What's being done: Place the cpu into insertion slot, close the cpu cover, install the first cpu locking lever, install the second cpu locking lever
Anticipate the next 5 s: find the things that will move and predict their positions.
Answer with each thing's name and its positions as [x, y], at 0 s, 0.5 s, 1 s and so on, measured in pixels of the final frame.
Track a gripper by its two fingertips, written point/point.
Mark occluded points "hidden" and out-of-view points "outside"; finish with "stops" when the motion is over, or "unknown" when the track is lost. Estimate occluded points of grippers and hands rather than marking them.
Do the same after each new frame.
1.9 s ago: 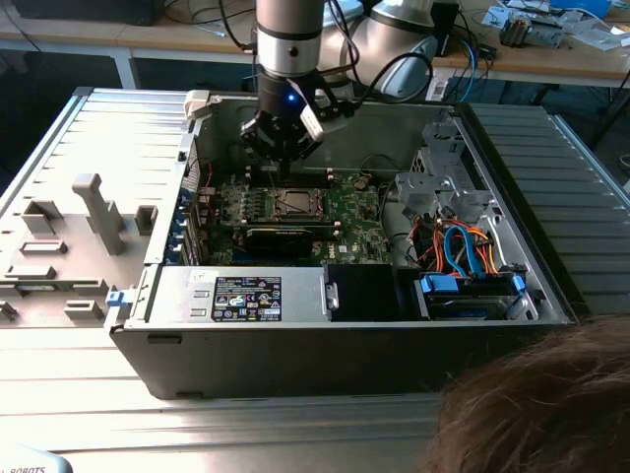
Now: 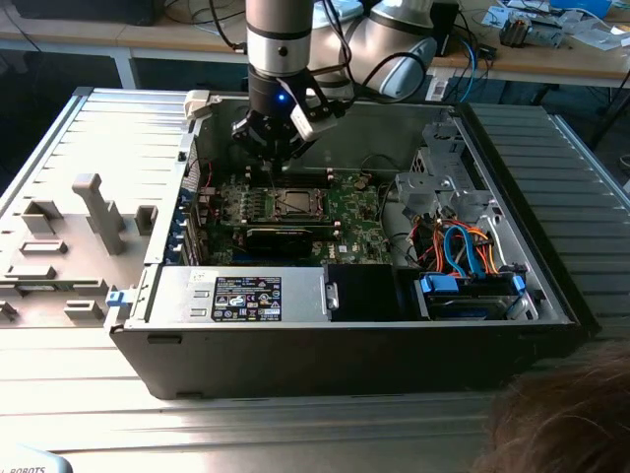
gripper: [277, 178]/[277, 178] [273, 178]/[273, 178] [270, 178]/[269, 178] [266, 175]/[266, 175] [258, 168]/[258, 168] [258, 166]/[258, 166] [258, 165]/[258, 165] [261, 165]/[260, 165] [264, 165]/[263, 165] [267, 165]/[266, 165] [271, 165]/[271, 165]

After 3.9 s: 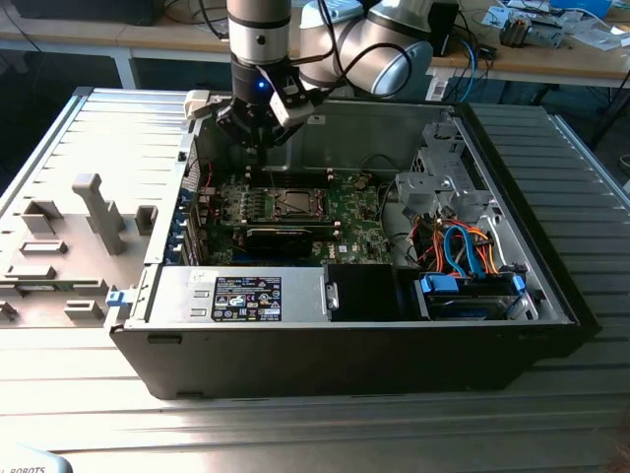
metal cpu locking lever: [272, 180] [277, 180] [283, 179] [288, 179] stops
gripper: [263, 165]/[263, 165] [266, 165]/[266, 165] [271, 165]/[270, 165] [274, 165]/[274, 165] [278, 166]/[278, 166] [279, 166]/[278, 166] [278, 166]/[278, 166] [284, 166]/[284, 166] stops

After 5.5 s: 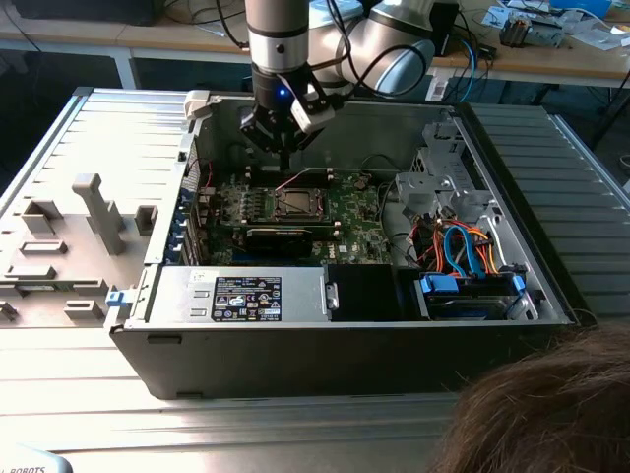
gripper: [286, 169]/[286, 169] [286, 170]/[286, 170] [286, 172]/[286, 172] [287, 174]/[286, 174] [287, 175]/[286, 175] [286, 175]/[286, 175] [286, 177]/[286, 177] [286, 180]/[286, 180] [286, 182]/[286, 182] stops

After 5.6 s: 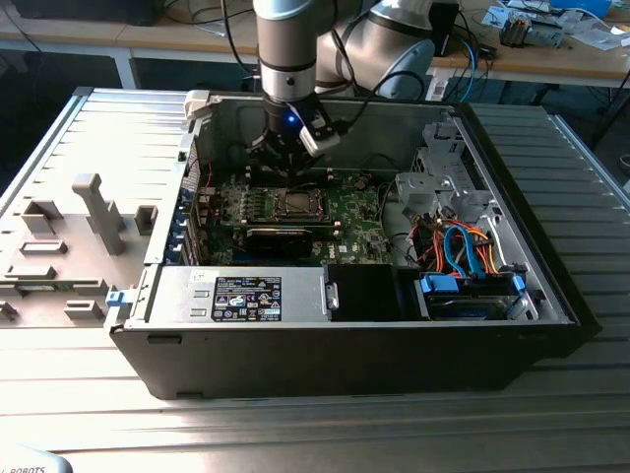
gripper: [293, 185]/[293, 185] [295, 186]/[295, 186] [298, 187]/[297, 187] [302, 187]/[301, 187] [306, 188]/[306, 188] [307, 187]/[306, 187] [307, 184]/[307, 184] [307, 188]/[307, 188] [308, 196]/[308, 196] [308, 204]/[308, 205] [309, 207]/[308, 207]

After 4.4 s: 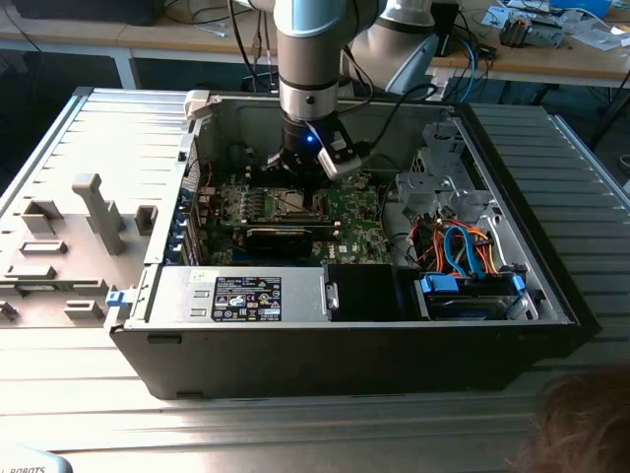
gripper: [308, 203]/[308, 203] [309, 207]/[308, 207] [309, 207]/[308, 207] [309, 205]/[309, 205] [309, 203]/[309, 203] [309, 200]/[309, 200] [310, 195]/[309, 195] [310, 189]/[310, 189] [310, 185]/[310, 185] stops

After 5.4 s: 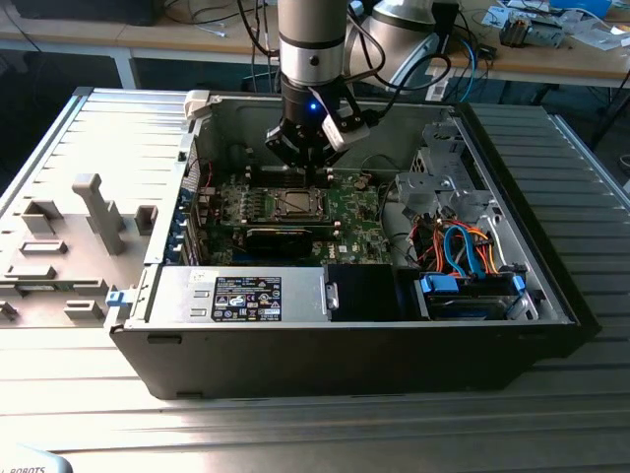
gripper: [311, 184]/[310, 184] [312, 185]/[312, 185] [316, 185]/[315, 185] [319, 185]/[319, 185] [320, 184]/[319, 184] [320, 182]/[319, 182] [320, 179]/[320, 179] [321, 189]/[320, 189] [320, 193]/[319, 193] stops

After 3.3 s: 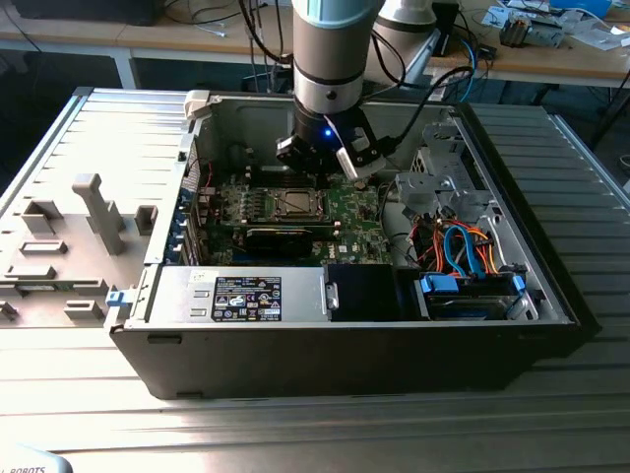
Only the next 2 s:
gripper: [320, 184]/[320, 184] [320, 192]/[320, 192] [319, 194]/[319, 194] stops

